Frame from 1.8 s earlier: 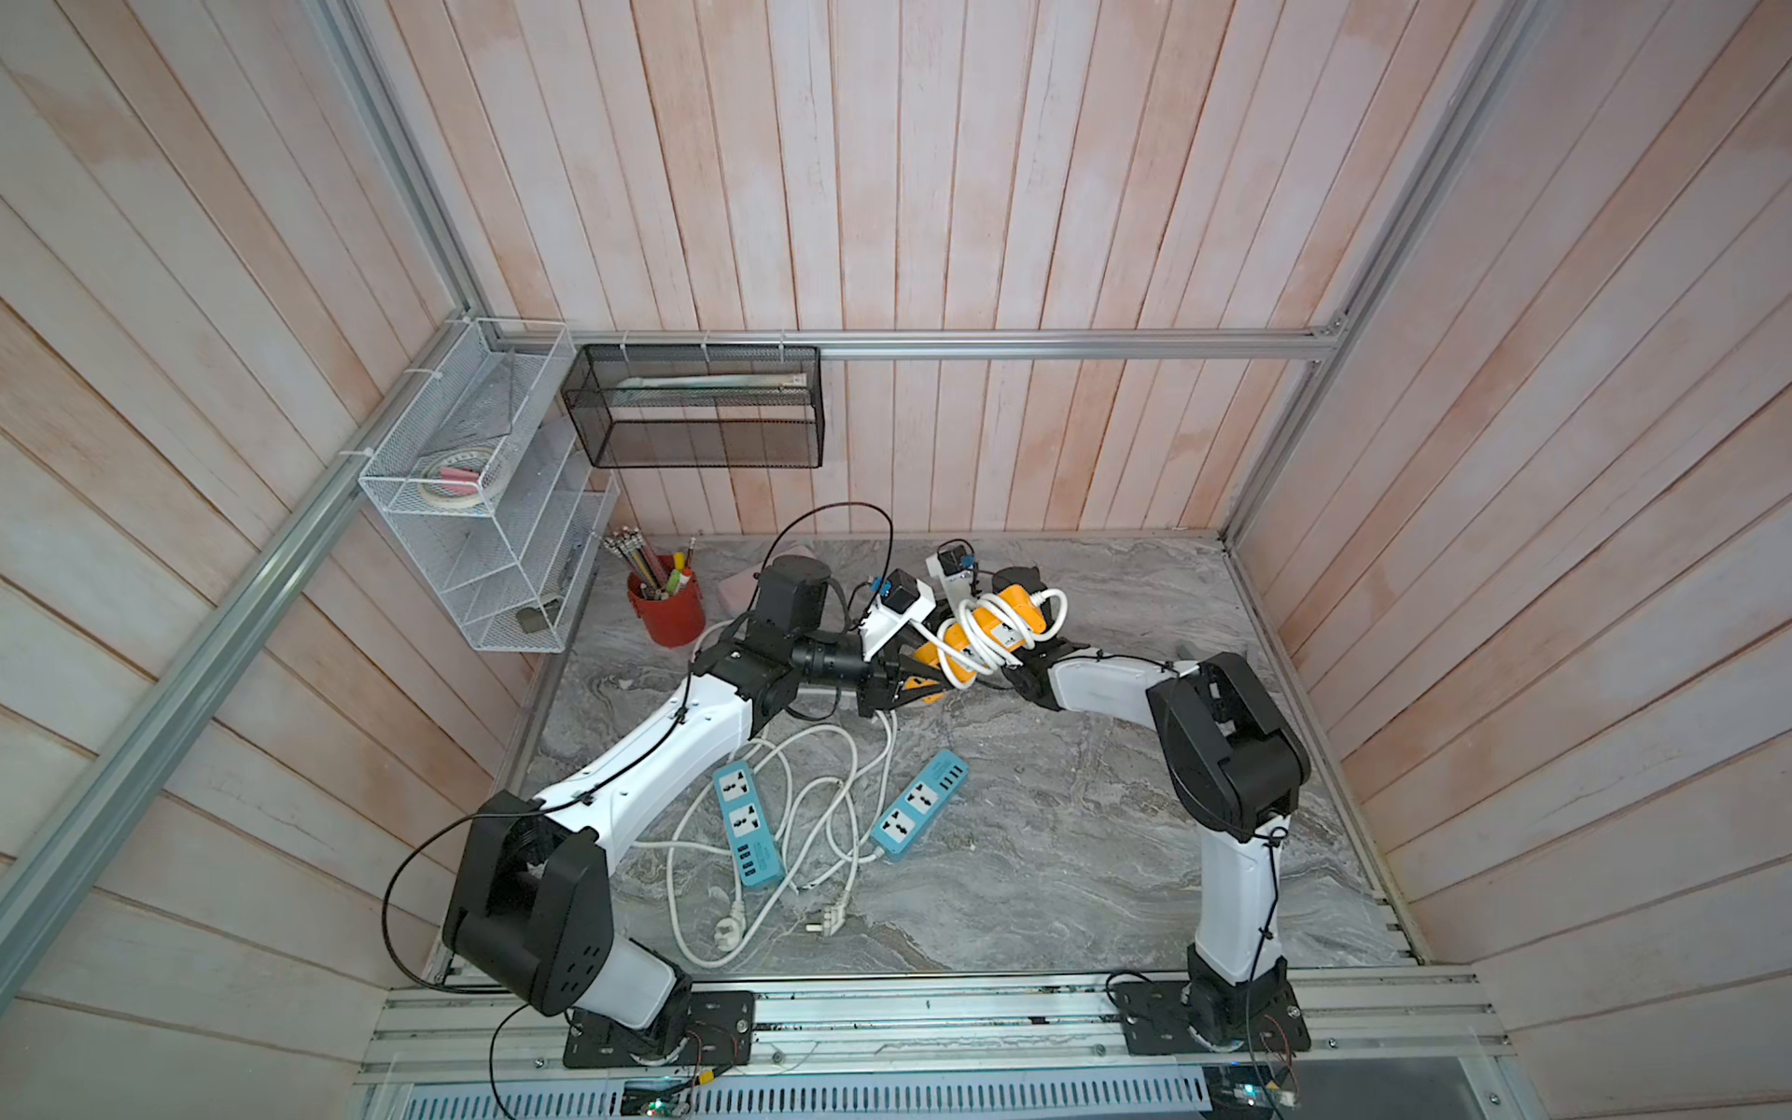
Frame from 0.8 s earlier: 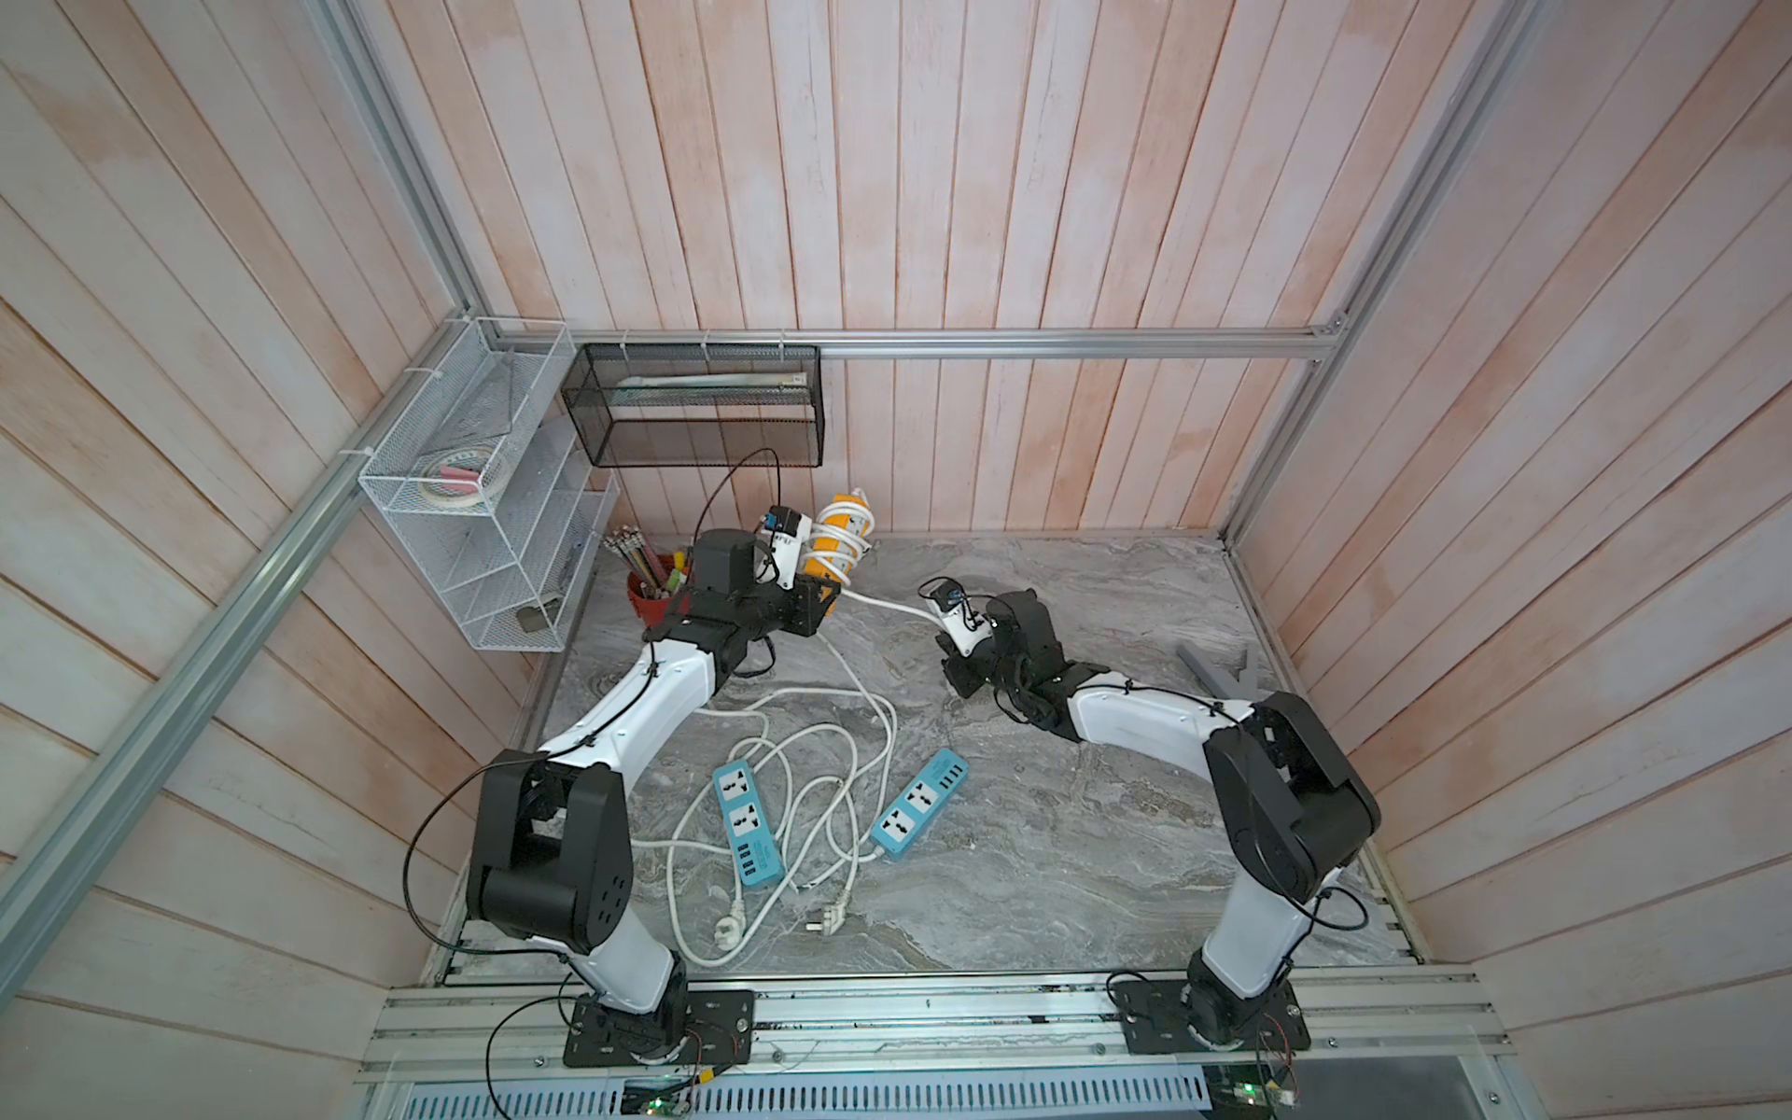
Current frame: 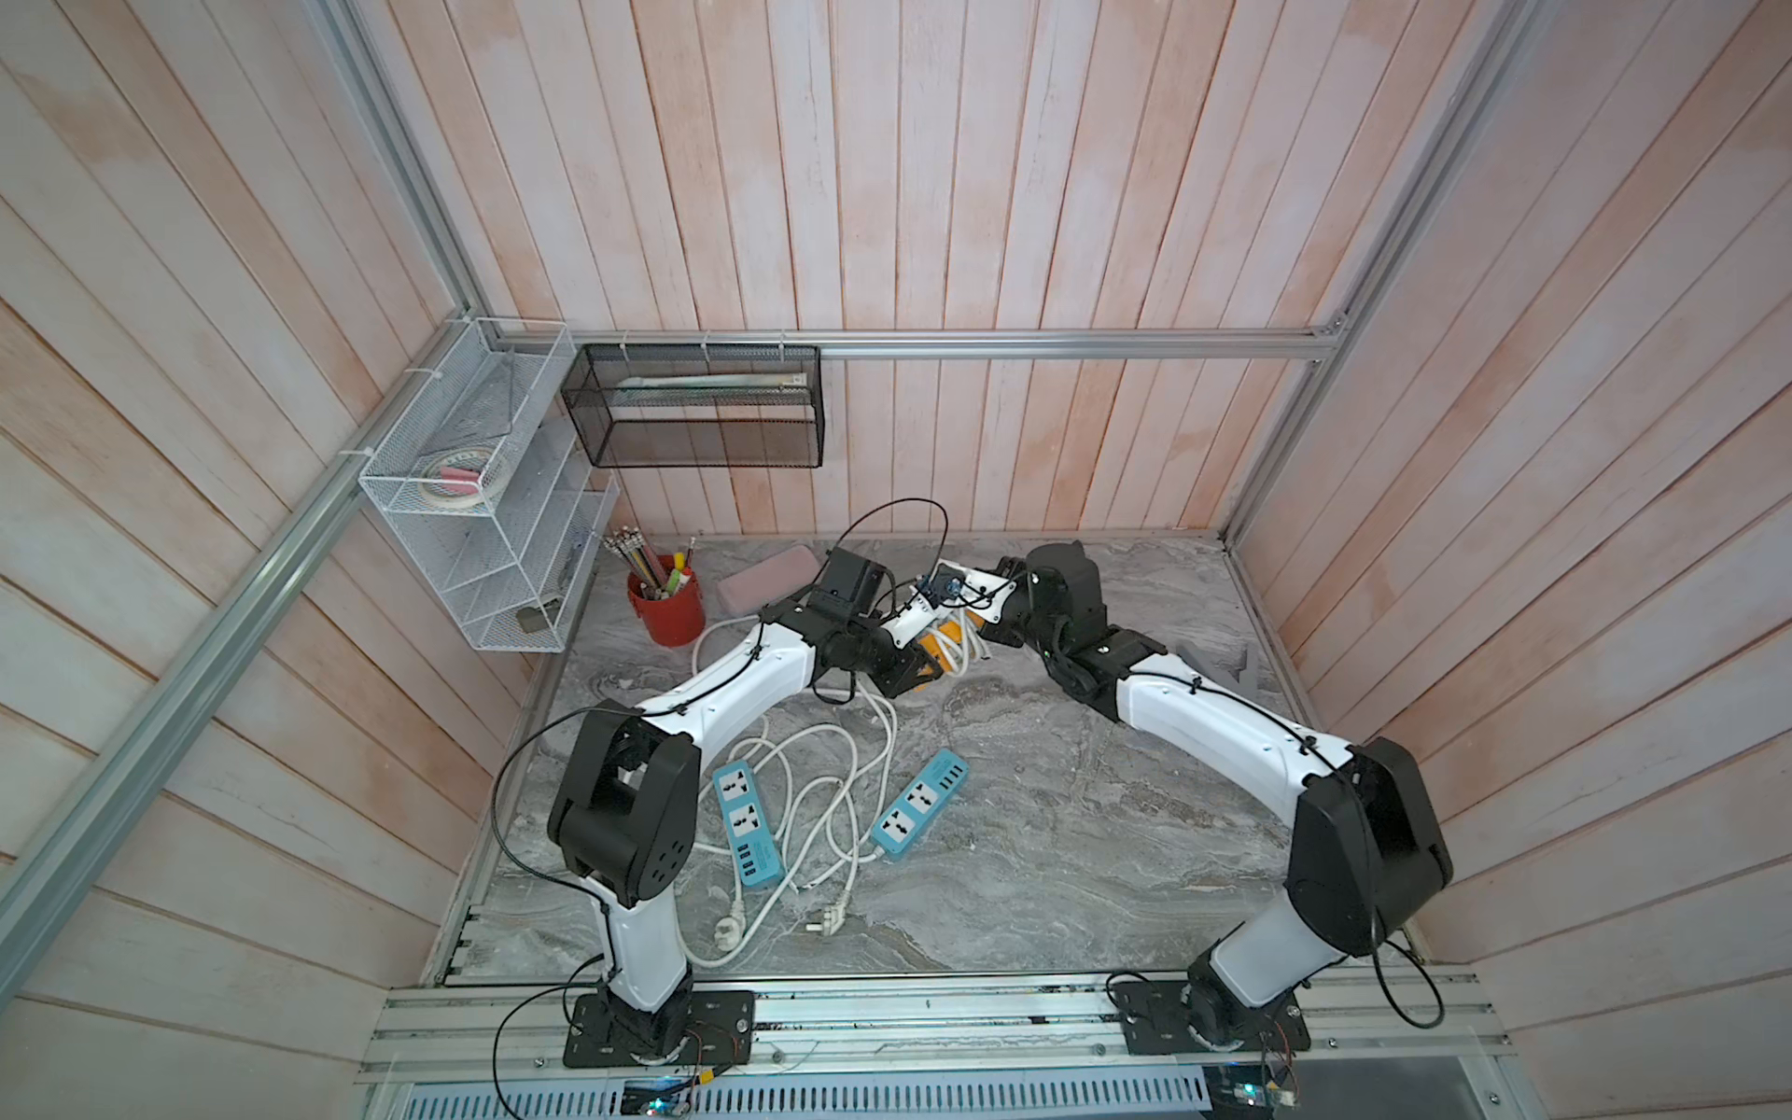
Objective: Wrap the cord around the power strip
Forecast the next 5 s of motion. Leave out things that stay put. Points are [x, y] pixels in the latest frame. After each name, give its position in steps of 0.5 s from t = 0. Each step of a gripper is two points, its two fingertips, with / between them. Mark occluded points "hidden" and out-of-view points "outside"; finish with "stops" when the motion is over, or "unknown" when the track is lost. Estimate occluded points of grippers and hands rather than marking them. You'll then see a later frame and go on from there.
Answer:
orange power strip: [941, 647] [972, 686] [982, 692] [986, 674] [1001, 661] [1016, 680] [1021, 705] [1018, 701] [1015, 703] [1014, 704] [1049, 710]
robot's left gripper: [930, 664]/[941, 678] [938, 703]/[945, 718] [943, 723]/[946, 737] [946, 693]/[950, 706] [963, 668]/[971, 675] [1008, 717]/[1020, 717] [1006, 729]/[1020, 725] [1012, 723]/[1027, 718] [1017, 725]/[1032, 720] [1018, 724]/[1032, 720] [1007, 713]/[1033, 712]
robot's right gripper: [979, 573]/[981, 569] [980, 621]/[980, 617] [997, 639]/[1002, 624] [989, 653]/[993, 646] [1003, 642]/[1008, 642] [1051, 692]/[1057, 695] [1080, 697]/[1103, 708] [1060, 657]/[1100, 687] [1022, 661]/[1058, 701] [1005, 667]/[1042, 703] [1024, 674]/[1067, 697]

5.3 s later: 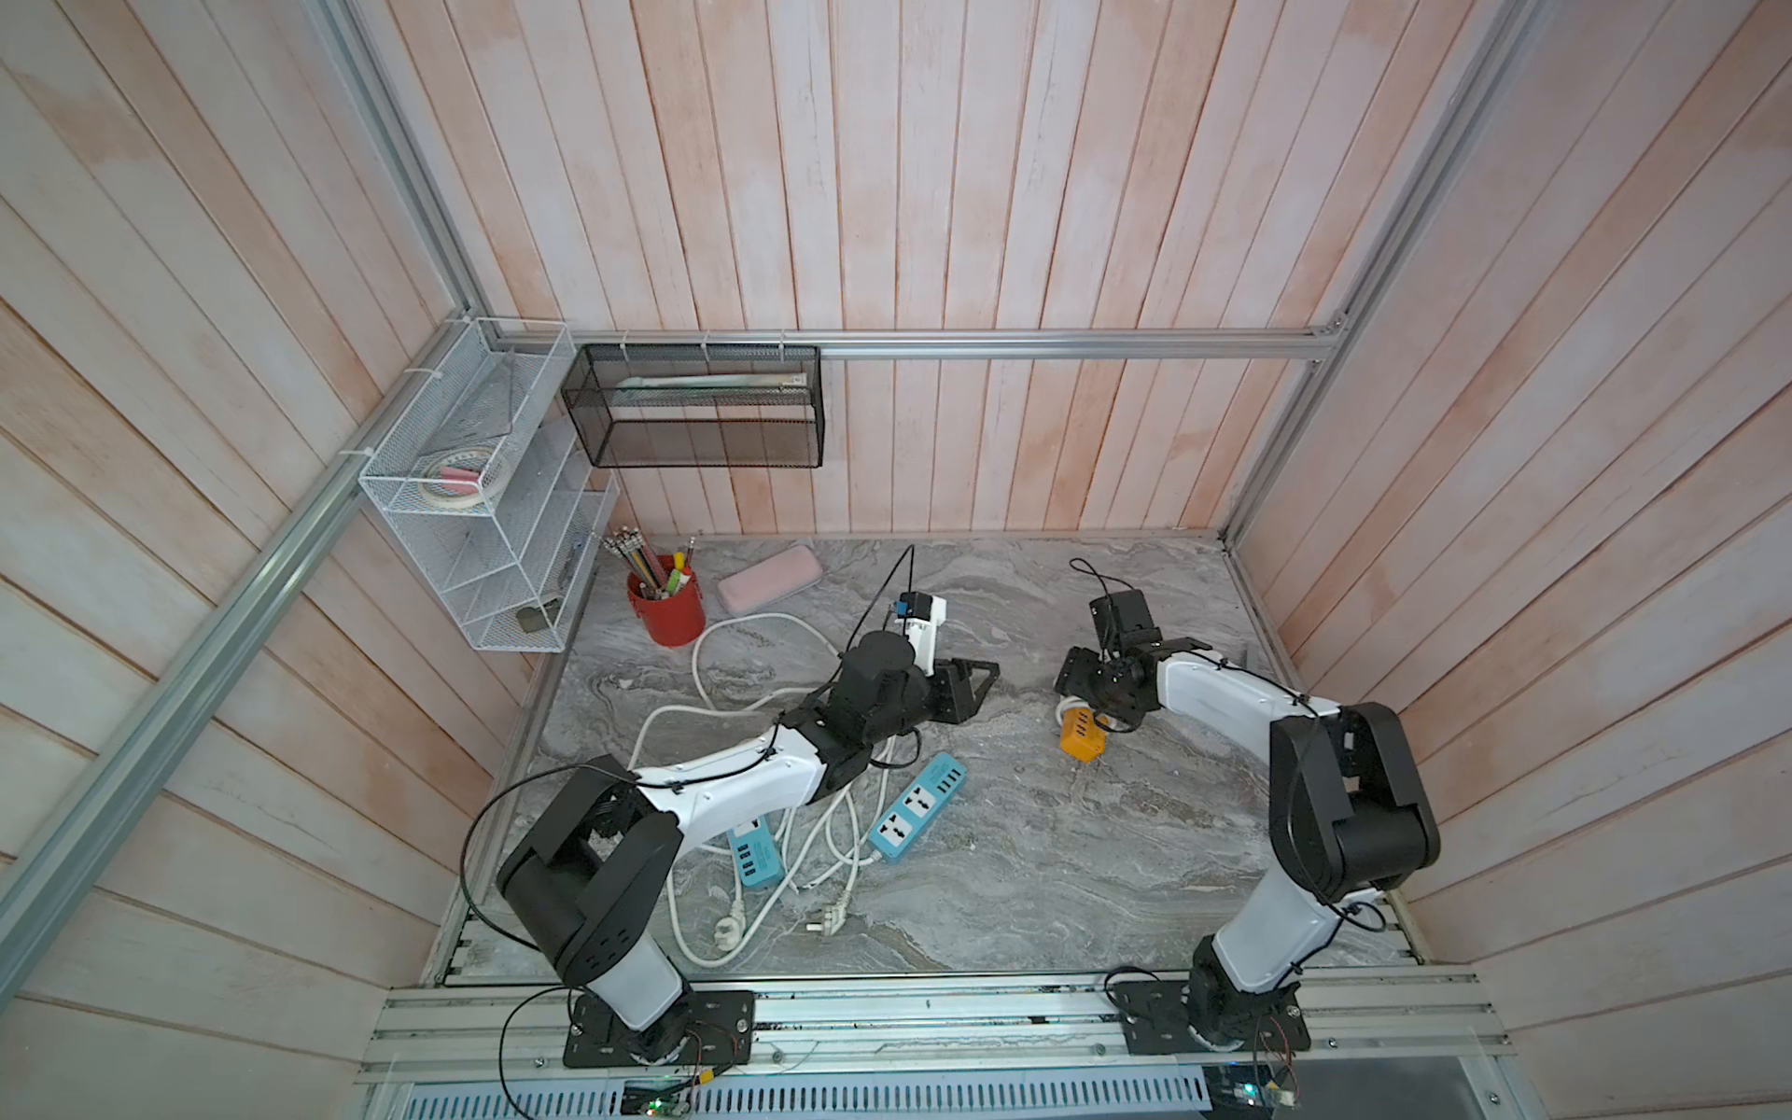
orange power strip: [1084, 717] [1156, 745] [1166, 755] [1176, 764] [1161, 763] stops
robot's left gripper: [972, 668]/[998, 669] [909, 650]/[937, 654] [888, 656]/[917, 660] [884, 659]/[913, 662] [885, 658]/[914, 662] [881, 694]/[909, 700] [761, 675]/[791, 669] [730, 684]/[758, 673] stops
robot's right gripper: [1068, 687]/[1114, 707] [1130, 715]/[1187, 730] [1145, 748]/[1213, 759] [1144, 717]/[1214, 727] [1139, 697]/[1210, 704] [1088, 684]/[1157, 682] [936, 788]/[958, 722] [910, 806]/[900, 738] [897, 811]/[885, 748] [898, 825]/[883, 758] [896, 841]/[880, 779]

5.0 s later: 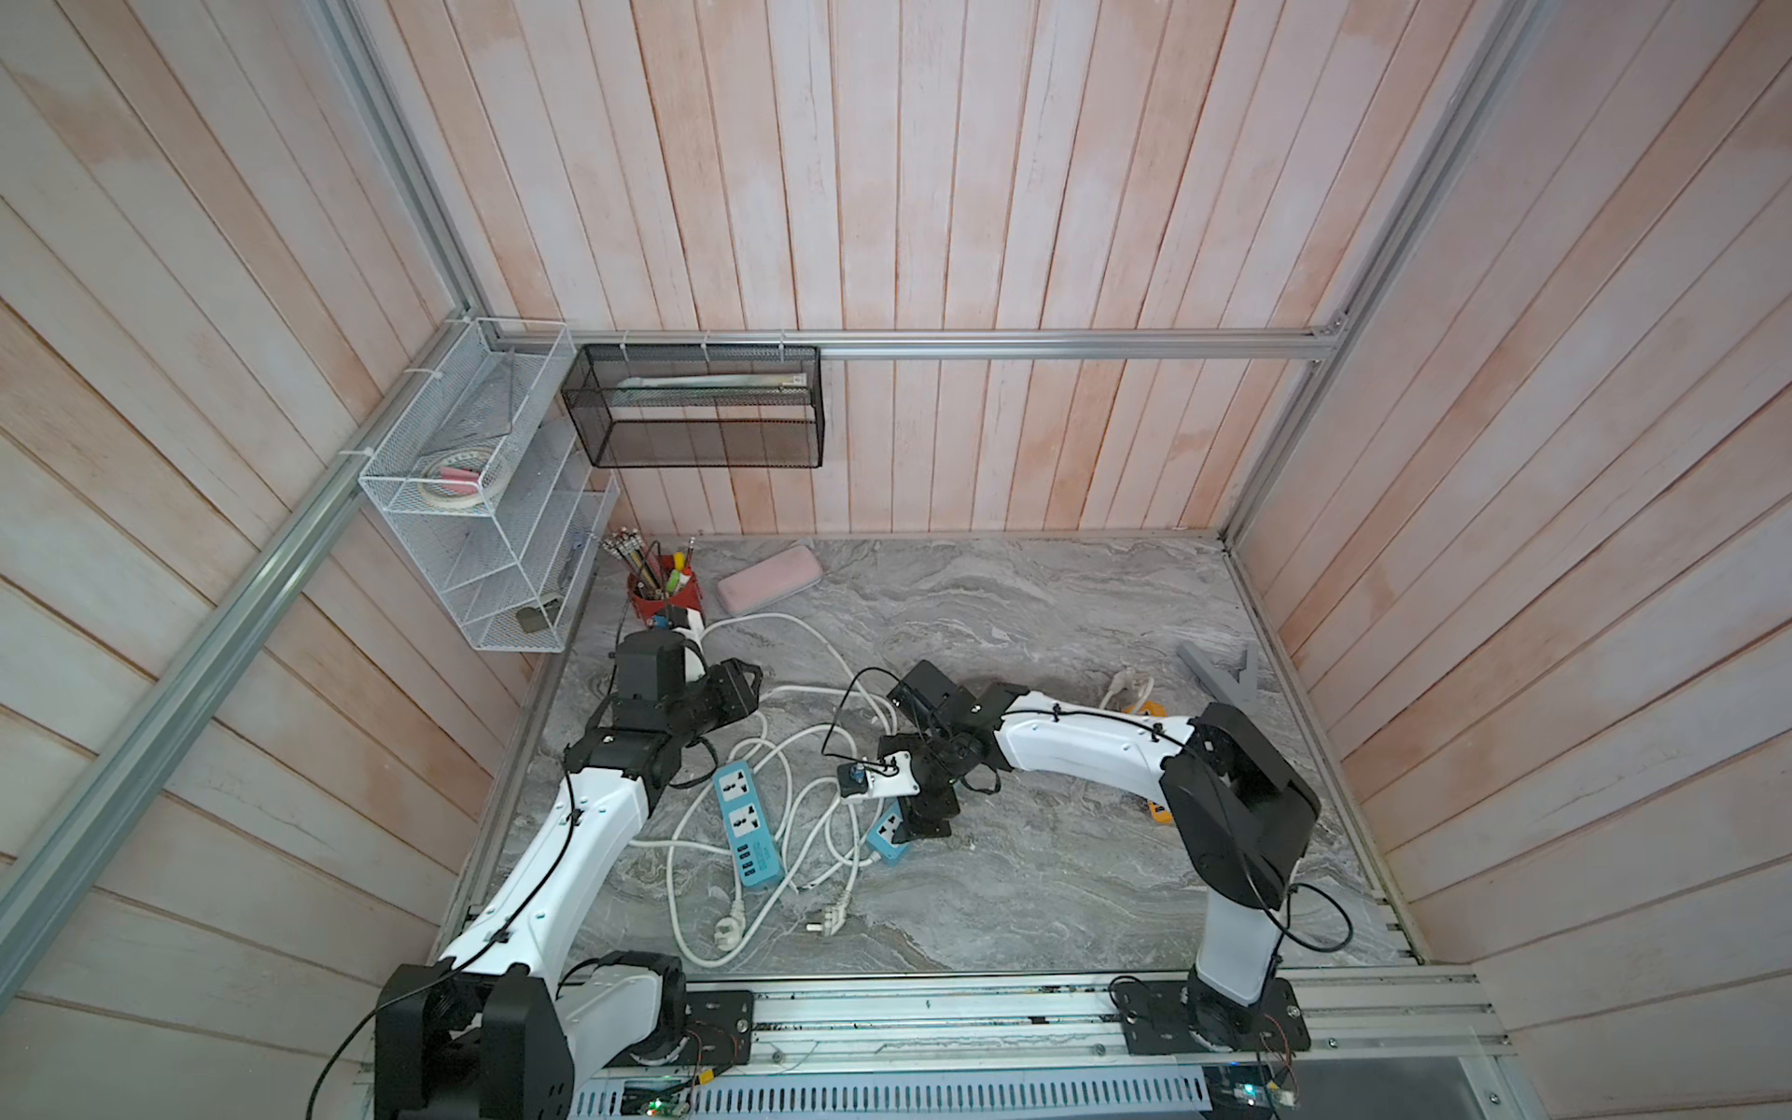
blue power strip: [916, 809] [916, 809] [934, 806] [987, 751] [1007, 651] [985, 644] [978, 636] [980, 636] [980, 624] [973, 548] [1015, 526]
robot's left gripper: [732, 684]/[759, 673] [743, 687]/[770, 676] [755, 688]/[781, 677] [782, 663]/[809, 656] [914, 684]/[945, 691] [964, 698]/[997, 706] [974, 681]/[1002, 688] [965, 675]/[992, 681] [973, 675]/[989, 679] [959, 589]/[976, 593] [996, 579]/[1013, 586]
robot's right gripper: [897, 841]/[881, 779] [910, 854]/[894, 792] [906, 851]/[894, 801] [967, 773]/[973, 740] [987, 619]/[1017, 620] [979, 615]/[1001, 631] [980, 600]/[1000, 617] [985, 601]/[1005, 617] [985, 601]/[1006, 616] [1077, 612]/[1109, 623] [999, 573]/[1034, 575]

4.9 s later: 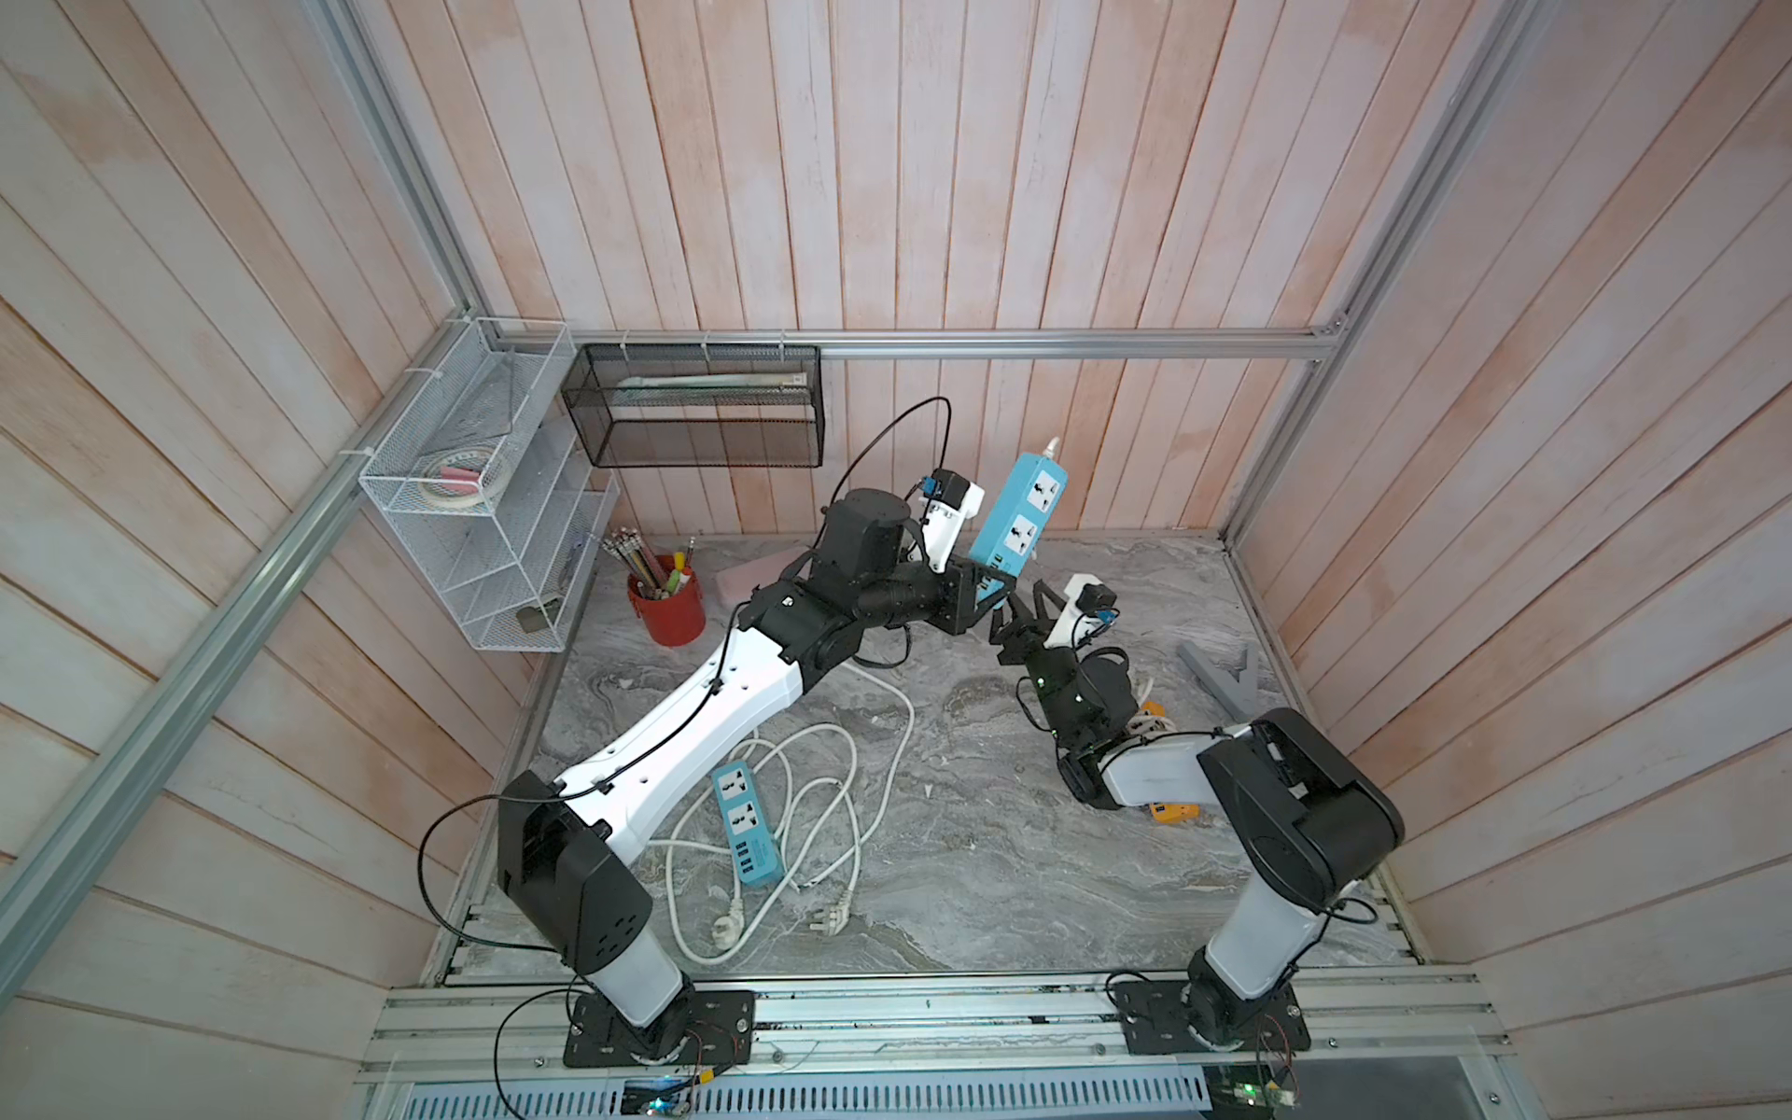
blue power strip: [1016, 526] [1004, 524] [991, 521] [900, 514] [893, 587] [955, 656] [974, 626] [946, 576] [883, 554] [898, 605] [960, 676]
robot's left gripper: [994, 575]/[1011, 582] [991, 573]/[1009, 581] [972, 570]/[990, 577] [875, 542]/[892, 545] [856, 616]/[870, 630] [919, 671]/[924, 694] [936, 638]/[944, 662] [923, 596]/[936, 617] [837, 554]/[854, 568] [863, 633]/[877, 647] [928, 708]/[934, 727]
robot's right gripper: [999, 584]/[1034, 585] [1008, 527]/[1036, 535] [1023, 530]/[1032, 533] [970, 591]/[973, 590] [941, 592]/[943, 589] [957, 537]/[959, 534] [937, 576]/[953, 555] [935, 571]/[945, 564] [958, 609]/[960, 608] [957, 551]/[959, 549] [952, 542]/[955, 536]

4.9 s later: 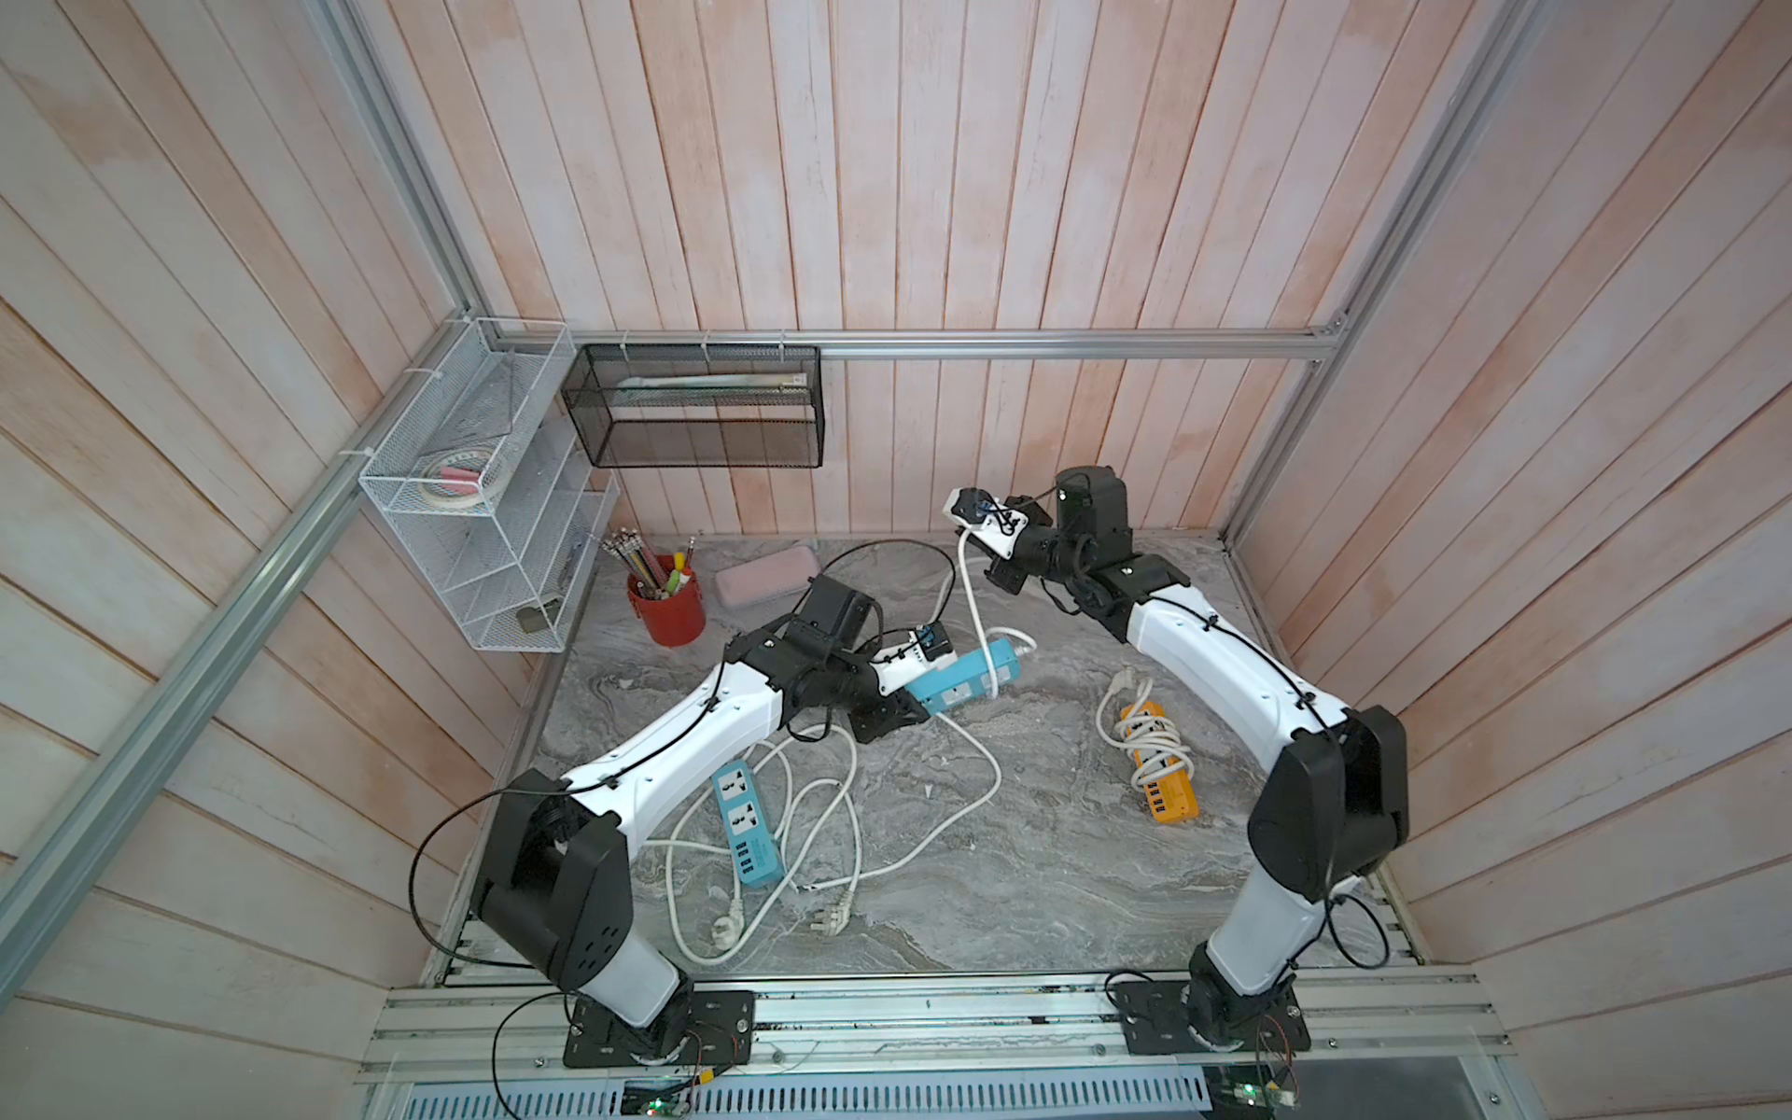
blue power strip: [958, 680] [972, 656] [986, 632] [923, 574] [860, 540] [936, 643] [984, 706] [991, 680] [977, 630] [862, 521] [852, 556]
robot's left gripper: [917, 698]/[924, 717] [950, 696]/[955, 719] [959, 660]/[967, 682] [924, 600]/[938, 616] [829, 568]/[846, 578] [903, 676]/[914, 692] [953, 742]/[956, 763] [958, 701]/[961, 722] [947, 661]/[954, 682] [849, 563]/[865, 574] [767, 573]/[786, 579]
robot's right gripper: [959, 530]/[961, 527] [935, 601]/[946, 582] [929, 576]/[949, 566] [938, 614]/[940, 614] [944, 631]/[946, 629] [970, 542]/[971, 539] [960, 561]/[967, 539] [941, 590]/[961, 570] [937, 606]/[954, 598] [938, 648]/[940, 646] [967, 618]/[969, 616]

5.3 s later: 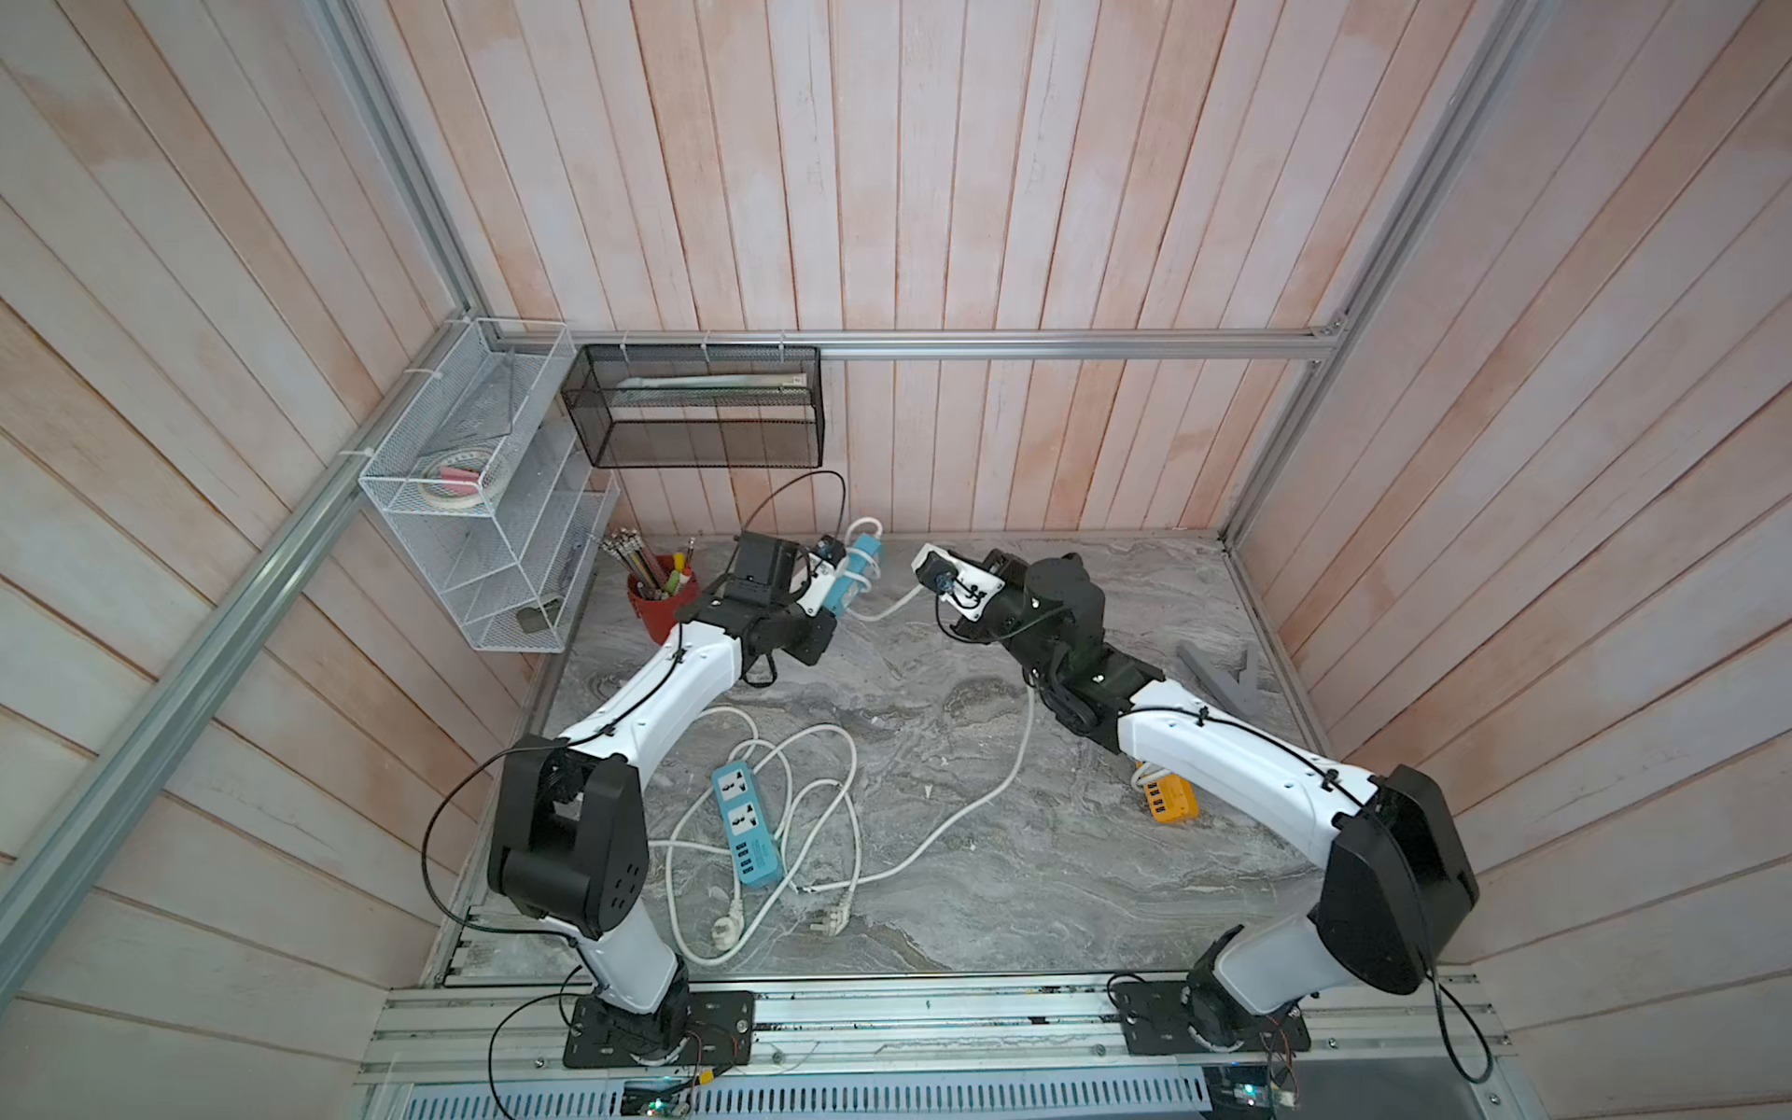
blue power strip: [846, 577] [956, 647] [977, 643] [961, 612] [888, 558] [828, 553] [906, 624] [960, 654] [962, 624] [939, 582] [918, 563]
robot's left gripper: [811, 615]/[828, 626] [938, 677]/[947, 695] [944, 698]/[949, 718] [940, 647]/[947, 666] [861, 586]/[875, 595] [794, 598]/[812, 604] [885, 658]/[896, 675] [935, 688]/[942, 709] [942, 663]/[949, 684] [922, 611]/[934, 628] [871, 587]/[885, 600]
robot's right gripper: [951, 556]/[952, 554] [952, 515]/[953, 513] [959, 566]/[974, 549] [948, 578]/[972, 574] [955, 612]/[957, 612] [972, 583]/[974, 582] [939, 512]/[940, 510] [938, 543]/[946, 523] [939, 584]/[963, 568] [928, 649]/[940, 645] [962, 646]/[965, 645]

